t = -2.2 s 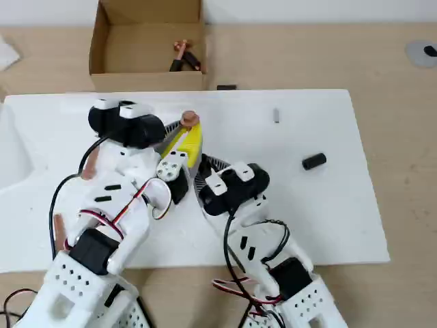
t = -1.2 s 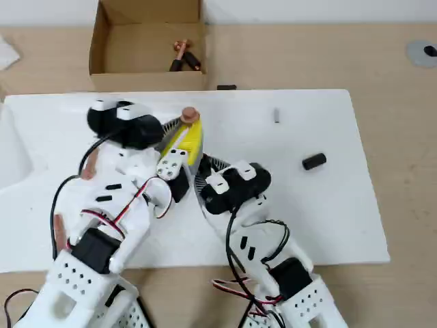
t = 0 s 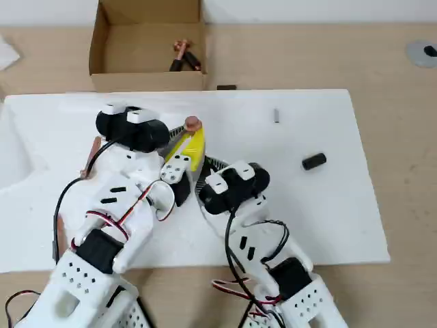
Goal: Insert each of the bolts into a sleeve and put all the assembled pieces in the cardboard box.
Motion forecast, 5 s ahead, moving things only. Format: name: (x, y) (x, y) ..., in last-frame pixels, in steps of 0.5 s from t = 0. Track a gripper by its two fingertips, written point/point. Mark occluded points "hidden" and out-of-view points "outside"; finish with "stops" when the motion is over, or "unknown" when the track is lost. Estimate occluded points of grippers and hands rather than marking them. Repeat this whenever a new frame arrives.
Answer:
copper-colored bolt: (198, 141) (202, 162) (215, 157) (227, 148) (238, 130) (195, 53) hidden hidden (189, 57) stops
black sleeve: (206, 167) (206, 167) (217, 161) (227, 153) (240, 133) hidden hidden hidden hidden (181, 67) (181, 67)
left gripper: (188, 125)/(202, 128) (187, 151)/(210, 156) (150, 141)/(164, 143) (109, 135)/(115, 135) (89, 160)/(96, 160) (89, 161)/(96, 161) (96, 164)/(103, 164) (101, 164)/(110, 165) (95, 160)/(104, 160) (84, 147)/(101, 145) (79, 141)/(103, 136)
right gripper: (199, 170)/(209, 158) (199, 170)/(210, 159) (208, 161)/(221, 151) (217, 150)/(233, 141) (229, 128)/(244, 120) (189, 56)/(203, 49) (181, 53)/(195, 47) (174, 53)/(195, 39) (169, 60)/(203, 31) (183, 66)/(220, 37) (211, 73)/(250, 45)

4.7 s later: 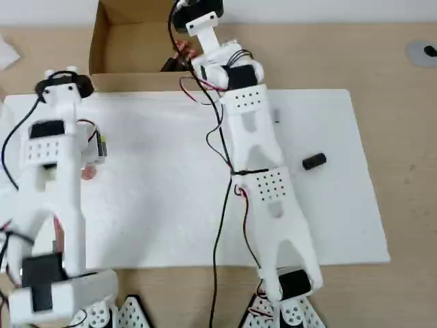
copper-colored bolt: (92, 159) (92, 159) (92, 159) (92, 159) (93, 159) (92, 160) (87, 127) (116, 147) (118, 153) stops
left gripper: (81, 139)/(103, 137) (79, 142)/(103, 136) (84, 150)/(106, 136) (86, 151)/(107, 135) (87, 161)/(102, 160) (85, 166)/(97, 166) (79, 128)/(84, 141) (107, 144)/(111, 153) (99, 147)/(116, 152) (94, 165)/(106, 152) (101, 174)/(106, 149)
right gripper: (193, 68)/(230, 42) (223, 77)/(264, 46) (245, 77)/(289, 39) (254, 75)/(299, 37) (255, 75)/(300, 37) (255, 75)/(300, 37) (255, 75)/(300, 37) (255, 75)/(300, 37) (255, 77)/(299, 41) (253, 82)/(294, 48) (250, 84)/(291, 50)

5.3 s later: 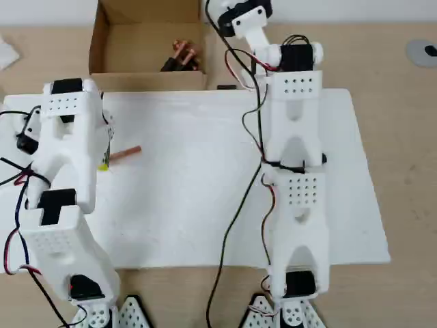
copper-colored bolt: (119, 156) (119, 156) (119, 156) (119, 160) (90, 156) (77, 142) (98, 165) (105, 170) (103, 164) (101, 158) (100, 159)
left gripper: (103, 169)/(108, 150) (106, 167)/(109, 151) (110, 171)/(113, 154) (110, 167)/(113, 155) (79, 152)/(88, 145) (70, 135)/(81, 133) (93, 155)/(105, 153) (100, 161)/(113, 159) (97, 158)/(110, 157) stops
right gripper: (247, 85)/(287, 51) (244, 86)/(283, 53) (244, 86)/(283, 53) (244, 86)/(283, 53) (246, 98)/(287, 71) (257, 120)/(300, 109) (282, 131)/(327, 123) (295, 141)/(339, 137) (301, 149)/(341, 151) (307, 158)/(343, 165) (310, 161)/(341, 172)

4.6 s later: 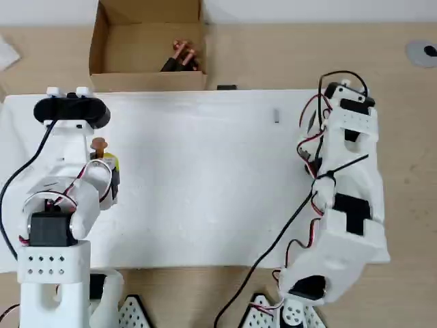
copper-colored bolt: (100, 156) (100, 159) (100, 161) (101, 163) (101, 167) (101, 167) (101, 169) (100, 170) (100, 170) (98, 163) (96, 151)
black sleeve: (315, 165) (317, 167) (318, 169) (321, 172) (309, 174) (296, 174) (297, 174) (300, 175) (301, 174) (304, 128) (266, 102)
left gripper: (94, 154)/(106, 154) (94, 157)/(107, 157) (94, 159)/(107, 159) (94, 162)/(107, 162) (94, 166)/(107, 166) (95, 166)/(108, 166) (95, 168)/(108, 168) (94, 170)/(107, 170) (94, 170)/(106, 170) (92, 162)/(104, 162) (88, 150)/(103, 148)
right gripper: (309, 160)/(343, 167) (310, 161)/(340, 173) (311, 162)/(338, 177) (313, 165)/(339, 180) (301, 166)/(327, 177) (287, 164)/(313, 170) (284, 165)/(311, 170) (286, 168)/(310, 172) (289, 170)/(309, 173) (294, 128)/(312, 128) (259, 107)/(274, 98)

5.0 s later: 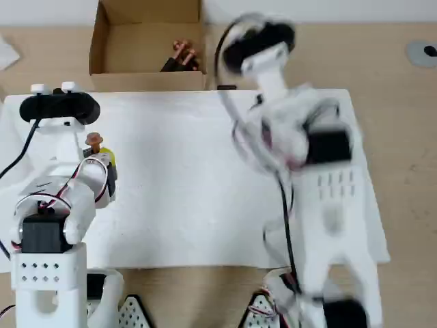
copper-colored bolt: (96, 151) (118, 132) (156, 117) (164, 110) (163, 112) (171, 117) (179, 120) (185, 124) (184, 126) (184, 128) (179, 126)
black sleeve: (266, 102) hidden (192, 150) stops
left gripper: (88, 150)/(103, 148) (109, 127)/(124, 125) (146, 109)/(161, 105) (152, 102)/(167, 96) (150, 105)/(166, 100) (157, 108)/(174, 105) (164, 111)/(182, 109) (170, 114)/(188, 112) (171, 116)/(188, 114) (171, 119)/(188, 116) (166, 118)/(183, 114)
right gripper: (259, 107)/(274, 98) (223, 147)/(238, 137) (196, 154)/(211, 142) (184, 154)/(200, 141) (183, 152)/(200, 139) (184, 152)/(201, 139) stops

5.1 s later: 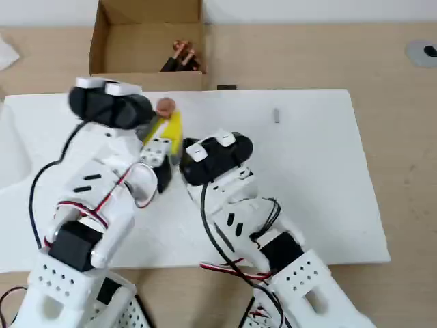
copper-colored bolt: (175, 124) (178, 124) (178, 124) (181, 128) (184, 131) (188, 138) (192, 148) hidden hidden hidden hidden
black sleeve: (194, 148) (194, 148) (194, 148) (195, 149) (195, 149) (195, 149) hidden (217, 128) hidden hidden hidden
left gripper: (160, 115)/(178, 111) (163, 115)/(180, 112) (164, 114)/(181, 112) (167, 118)/(184, 116) (171, 123)/(188, 120) (174, 125)/(194, 124) (157, 127)/(177, 127) (106, 125)/(117, 124) (79, 139)/(87, 139) (85, 149)/(93, 150) (88, 149)/(96, 150)
right gripper: (186, 154)/(202, 141) (186, 154)/(202, 141) (186, 154)/(202, 141) (186, 154)/(202, 142) (187, 154)/(203, 142) (187, 154)/(203, 142) (194, 148)/(209, 136) (210, 131)/(226, 121) (187, 66)/(202, 58) (177, 60)/(192, 52) (169, 65)/(197, 42)

